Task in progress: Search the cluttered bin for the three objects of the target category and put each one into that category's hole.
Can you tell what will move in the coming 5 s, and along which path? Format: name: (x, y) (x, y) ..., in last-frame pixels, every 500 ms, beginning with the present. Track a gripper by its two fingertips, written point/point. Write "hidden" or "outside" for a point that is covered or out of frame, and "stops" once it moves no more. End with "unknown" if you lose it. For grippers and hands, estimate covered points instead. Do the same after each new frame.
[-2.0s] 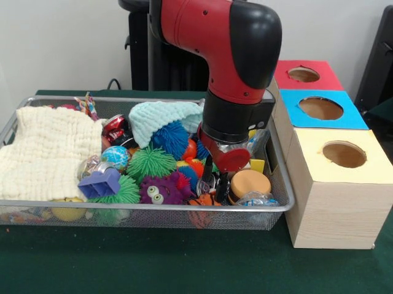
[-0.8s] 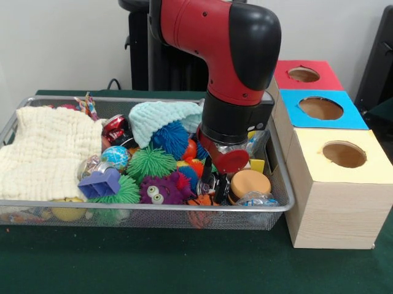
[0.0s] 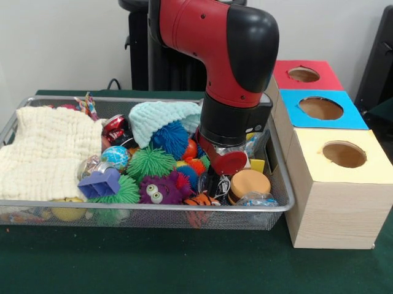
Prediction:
orange striped plush tiger: (201, 209) (201, 209) (201, 208) (213, 188) (229, 154) (225, 138) (223, 125) (235, 109) (237, 111) (237, 121) (244, 135)
gripper: (205, 190)/(205, 190) (205, 190)/(205, 190) (205, 189)/(205, 189) (213, 172)/(213, 172) (233, 129)/(233, 129) (226, 114)/(226, 114) (225, 99)/(225, 99) (238, 81)/(238, 81) (242, 83)/(242, 83) (240, 92)/(240, 92) (249, 107)/(249, 107)

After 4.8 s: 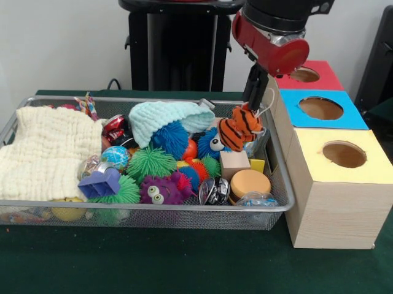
orange striped plush tiger: (239, 128) (250, 146) (255, 153) (242, 126) (199, 70) (169, 45) (161, 49) (163, 62) (192, 75) (231, 79) (248, 73)
gripper: (246, 101)/(246, 101) (260, 123)/(260, 123) (263, 129)/(263, 129) (251, 97)/(251, 97) (201, 28)/(201, 28) (170, 3)/(170, 3) (166, 12)/(166, 12) (166, 28)/(166, 28) (200, 46)/(200, 46) (246, 54)/(246, 54) (252, 47)/(252, 47)

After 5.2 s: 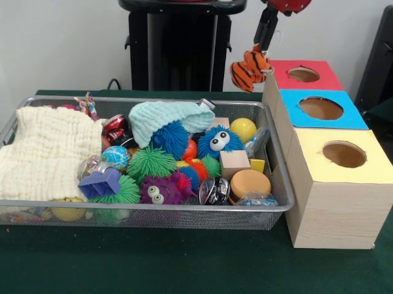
orange striped plush tiger: (250, 70) (287, 47) (294, 45) (297, 46) (318, 44) (330, 42) (331, 42) (326, 44) (309, 39) (301, 31) (299, 33)
gripper: (261, 39)/(261, 39) (295, 18)/(295, 18) (301, 19)/(301, 19) (298, 21)/(298, 21) (328, 17)/(328, 17) (337, 16)/(337, 16) (337, 17)/(337, 17) (329, 19)/(329, 19) (311, 14)/(311, 14) (304, 10)/(304, 10) (303, 10)/(303, 10)

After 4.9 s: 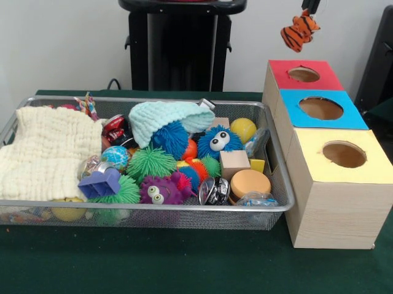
orange striped plush tiger: (300, 32) (298, 39) (290, 70) (289, 76) (292, 72) (297, 49) (300, 33) (300, 35) (304, 41) (305, 51) (311, 53)
gripper: (303, 10)/(303, 10) (301, 21)/(301, 21) (295, 50)/(295, 50) (295, 60)/(295, 60) (298, 53)/(298, 53) (303, 23)/(303, 23) (304, 12)/(304, 12) (305, 13)/(305, 13) (309, 23)/(309, 23) (310, 32)/(310, 32) (317, 33)/(317, 33)

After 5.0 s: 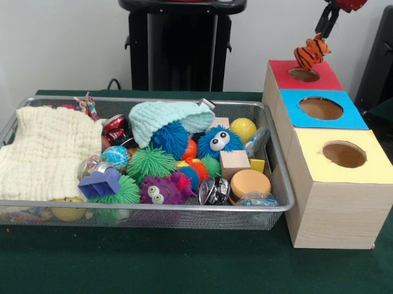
orange striped plush tiger: (311, 53) (319, 55) (326, 58) (337, 54) (329, 40) (321, 35) (323, 38) (315, 43) (304, 48) (295, 52) (291, 58)
gripper: (316, 33)/(316, 33) (328, 36)/(328, 36) (337, 43)/(337, 43) (341, 34)/(341, 34) (336, 18)/(336, 18) (323, 14)/(323, 14) (327, 18)/(327, 18) (324, 23)/(324, 23) (307, 27)/(307, 27) (297, 31)/(297, 31) (294, 37)/(294, 37)

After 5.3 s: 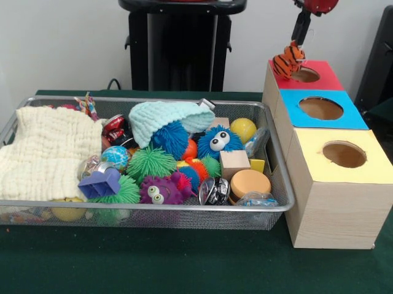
orange striped plush tiger: (289, 61) (291, 63) (296, 64) (302, 58) (306, 53) (305, 55) (303, 57) (301, 58) (301, 58) (303, 62) (306, 70)
gripper: (292, 41)/(292, 41) (297, 46)/(297, 46) (304, 46)/(304, 46) (308, 37)/(308, 37) (311, 33)/(311, 33) (309, 35)/(309, 35) (306, 38)/(306, 38) (306, 38)/(306, 38) (305, 38)/(305, 38) (310, 42)/(300, 35) (311, 43)/(298, 34)

